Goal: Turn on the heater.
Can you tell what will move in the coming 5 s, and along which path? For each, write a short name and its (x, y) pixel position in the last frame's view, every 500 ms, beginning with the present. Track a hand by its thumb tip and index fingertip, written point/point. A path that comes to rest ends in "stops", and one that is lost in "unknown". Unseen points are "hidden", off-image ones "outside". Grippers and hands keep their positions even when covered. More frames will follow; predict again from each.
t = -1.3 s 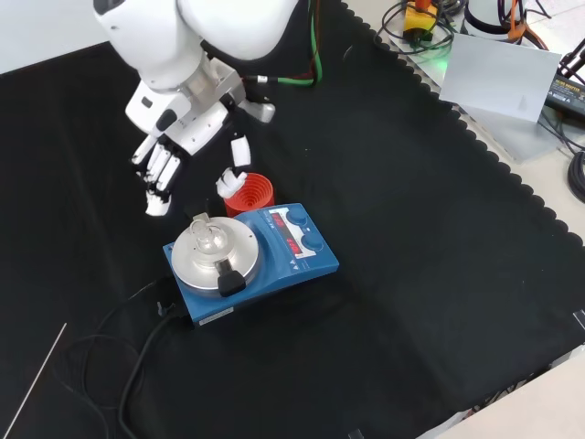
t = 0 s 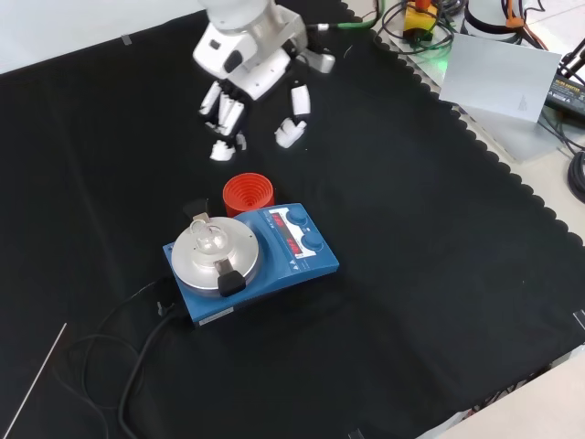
white robot hand: (281, 144)/(218, 158) (303, 139)/(247, 156) (325, 135)/(277, 154) (330, 142)/(291, 173) (331, 147)/(295, 186) (332, 155)/(298, 199) (331, 164)/(300, 210) (331, 171)/(302, 218) (332, 179)/(303, 227) (333, 183)/(305, 230) (334, 186)/(306, 233)

